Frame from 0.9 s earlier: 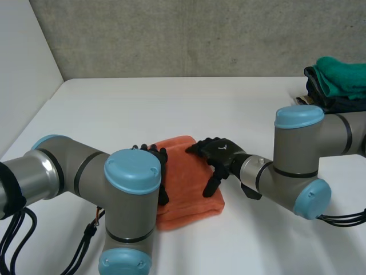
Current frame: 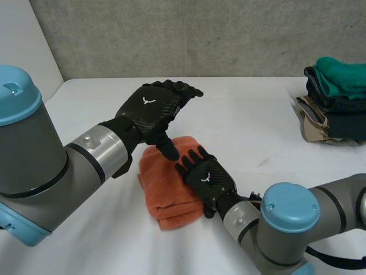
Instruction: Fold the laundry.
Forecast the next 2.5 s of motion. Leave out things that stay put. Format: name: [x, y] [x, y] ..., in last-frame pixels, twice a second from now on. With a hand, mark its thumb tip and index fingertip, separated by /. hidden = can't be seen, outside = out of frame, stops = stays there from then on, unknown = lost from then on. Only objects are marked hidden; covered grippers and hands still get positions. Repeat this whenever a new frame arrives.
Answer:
orange towel: [178, 182] [163, 148] [355, 8] [354, 66] [356, 68] [356, 69]
left robot hand: [175, 157]/[201, 94] [173, 156]/[196, 93] [171, 147]/[192, 80] [181, 148]/[206, 78] [187, 150]/[215, 78] [188, 152]/[215, 80]
right robot hand: [208, 215]/[177, 166] [193, 154]/[173, 120] outside outside outside outside

